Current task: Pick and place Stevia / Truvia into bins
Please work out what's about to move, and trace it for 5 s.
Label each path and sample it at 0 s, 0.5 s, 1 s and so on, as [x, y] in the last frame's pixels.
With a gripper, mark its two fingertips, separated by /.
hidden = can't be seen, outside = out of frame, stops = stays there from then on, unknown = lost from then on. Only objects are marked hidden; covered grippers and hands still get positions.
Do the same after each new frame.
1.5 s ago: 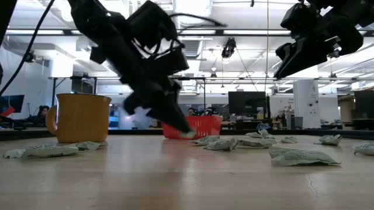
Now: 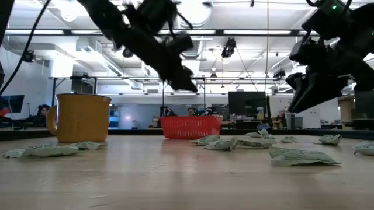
green sweetener packet: [289, 140] [289, 140] [284, 140] [274, 135] [254, 117] [224, 80] [209, 103] hidden hidden hidden hidden
robot's left gripper: [192, 84]/[195, 88] [186, 15]/[188, 13] [182, 3]/[184, 0] [181, 6]/[183, 3] [181, 7]/[183, 4] [181, 7]/[183, 4] [181, 7]/[183, 4] [180, 10]/[182, 8] stops
robot's right gripper: [294, 111]/[291, 111] [297, 127]/[292, 125] [289, 142]/[287, 140] [283, 141]/[282, 141] [255, 115]/[255, 115] [231, 81]/[231, 81] [214, 104]/[214, 104] [209, 106]/[209, 106] [224, 113]/[225, 111] [260, 120]/[260, 118] [263, 129]/[266, 129]

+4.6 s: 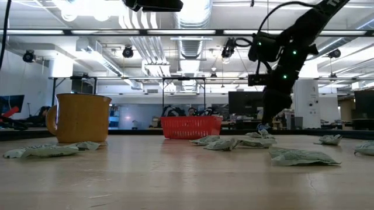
green sweetener packet: [266, 135] [267, 136] [268, 136] [257, 125] [240, 107] [223, 89] hidden hidden hidden hidden hidden
robot's left gripper: [180, 10]/[182, 8] [180, 10]/[182, 8] [181, 11]/[182, 9] [180, 15]/[181, 13] [180, 14]/[181, 12] [180, 14]/[181, 12] [180, 13]/[181, 12] [179, 17]/[180, 16] [174, 29]/[175, 28] [130, 80]/[124, 77] [110, 123]/[101, 124]
robot's right gripper: [265, 124]/[265, 122] [265, 131]/[268, 130] [268, 140]/[270, 139] [268, 137]/[268, 137] [257, 128]/[257, 128] [222, 95]/[222, 95] [207, 97]/[207, 97] [205, 95]/[206, 97] [220, 109]/[221, 110] [253, 97]/[249, 100] [291, 95]/[283, 99]

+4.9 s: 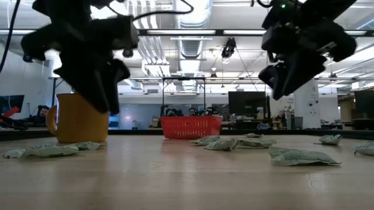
green sweetener packet: [86, 146] [87, 146] [106, 134] [150, 106] [189, 83] [192, 101] [191, 113] hidden hidden hidden hidden
robot's left gripper: [115, 113]/[106, 112] [97, 140]/[87, 143] [93, 141]/[91, 142] [156, 102]/[155, 102] [190, 81]/[191, 81] [189, 102]/[190, 102] [189, 102]/[191, 106] [191, 79]/[193, 83] [181, 14]/[182, 12] [177, 14]/[177, 13] [177, 14]/[177, 13]
robot's right gripper: [286, 94]/[278, 98] [290, 93]/[283, 96] [289, 92]/[283, 95] [288, 92]/[284, 95] [288, 92]/[284, 95] [288, 93]/[284, 95] [286, 93]/[282, 95] [263, 102]/[263, 101] [256, 114]/[258, 114] [247, 132]/[250, 131] [252, 135]/[256, 133]

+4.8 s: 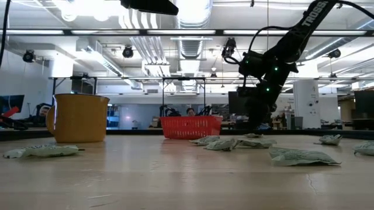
green sweetener packet: [252, 136] [252, 135] [254, 132] [244, 111] [221, 90] hidden hidden hidden hidden hidden hidden
robot's left gripper: [177, 14]/[177, 13] [177, 14]/[177, 13] [177, 14]/[177, 13] [177, 14]/[177, 14] [177, 14]/[177, 13] [177, 14]/[177, 14] [173, 24]/[173, 24] [124, 69]/[117, 64] [68, 112]/[59, 110] [41, 138]/[32, 140] [43, 149]/[34, 153]
robot's right gripper: [249, 132]/[253, 130] [254, 138]/[257, 137] [255, 137]/[256, 137] [244, 116]/[244, 116] [213, 83]/[213, 83] [207, 89]/[207, 90] [213, 90]/[214, 91] [257, 90]/[252, 93] [271, 93]/[265, 96] stops

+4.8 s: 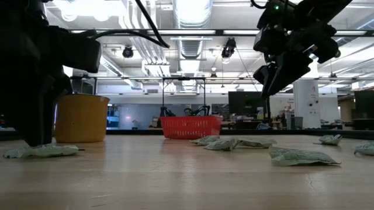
green sweetener packet: [41, 148] [37, 147] [33, 147] [78, 123] [135, 93] [180, 74] [180, 95] [186, 112] hidden hidden hidden
green sweetener packet: [42, 152] [42, 152] [43, 153] [46, 153] [51, 154] [54, 154] stops
robot's left gripper: [45, 140]/[37, 142] [41, 149]/[31, 152] [35, 148]/[35, 148] [66, 118]/[65, 118] [170, 57]/[170, 57] [179, 74]/[180, 75] [182, 92]/[182, 92] [184, 105]/[184, 108] [185, 89]/[187, 92] [175, 79]/[173, 82] [158, 64]/[155, 64]
robot's right gripper: [271, 93]/[265, 97] [271, 94]/[266, 97] [271, 95]/[267, 97] [270, 95]/[267, 97] [270, 95]/[266, 97] [270, 95]/[266, 97] [270, 95]/[266, 97] [269, 95]/[266, 97] [268, 96]/[264, 98] [261, 110]/[256, 110] [247, 135]/[242, 135]

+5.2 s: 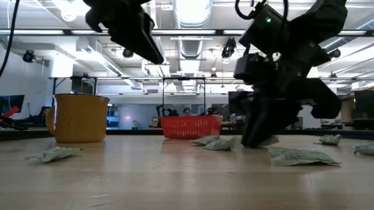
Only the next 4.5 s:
green sweetener packet: [261, 142] [262, 142] [264, 142] [266, 142] [269, 141] [272, 141] [276, 141] [264, 136] [222, 99] [208, 91]
robot's right gripper: [250, 145]/[246, 144] [249, 134]/[244, 134] [255, 142]/[251, 140] [250, 135]/[246, 134] [261, 141]/[255, 138] [267, 145]/[259, 142] [268, 146]/[267, 146] [253, 127]/[253, 127] [207, 75]/[207, 75] [207, 88]/[207, 88]

